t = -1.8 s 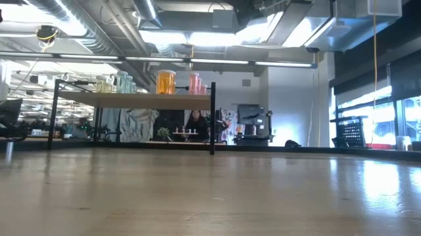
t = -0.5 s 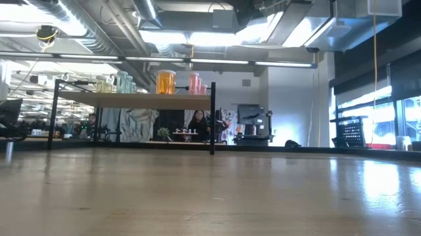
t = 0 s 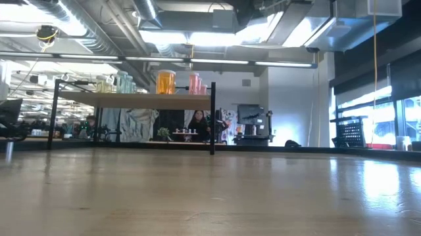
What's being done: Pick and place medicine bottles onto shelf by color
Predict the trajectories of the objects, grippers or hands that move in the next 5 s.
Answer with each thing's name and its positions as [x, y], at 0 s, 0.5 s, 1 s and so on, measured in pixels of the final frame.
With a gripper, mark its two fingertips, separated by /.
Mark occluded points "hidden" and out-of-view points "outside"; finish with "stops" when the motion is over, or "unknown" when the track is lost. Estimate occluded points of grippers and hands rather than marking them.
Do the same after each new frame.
pale yellow medicine bottle: hidden hidden hidden [31, 20] [51, 30] [76, 42] [87, 56] [91, 68] [91, 75] [92, 78] [93, 79]
robot's left gripper: outside outside outside [12, 16]/[5, 7] [62, 14]/[64, 8] [76, 35]/[82, 33] [84, 50]/[90, 49] [91, 62]/[97, 62] [89, 71]/[94, 72] stops
robot's right gripper: outside outside outside outside outside outside/[209, 3] stops

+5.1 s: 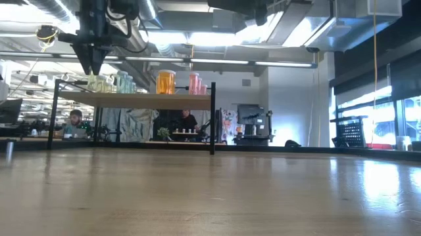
robot's left gripper: [91, 73]/[96, 74] [92, 76]/[97, 77] [90, 77]/[96, 78] [89, 77]/[97, 78] [90, 77]/[97, 78] [89, 75]/[96, 76] [83, 73]/[90, 75] [85, 66]/[92, 67] [100, 33]/[105, 32] outside outside
robot's right gripper: outside/[209, 3] outside/[209, 4] outside/[209, 3] outside/[209, 3] outside/[209, 3] outside/[209, 3] outside/[209, 3] outside/[209, 2] outside/[209, 2] outside outside

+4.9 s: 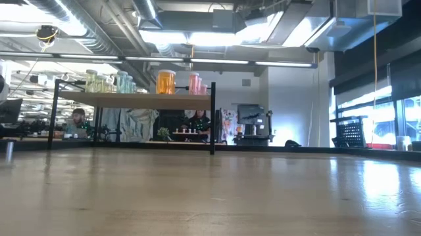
robot's left gripper: outside outside outside [105, 23]/[105, 23] [116, 67]/[116, 67] [113, 62]/[113, 62] stops
robot's right gripper: outside outside outside outside outside outside [367, 22]/[367, 22] [369, 34]/[365, 35] stops

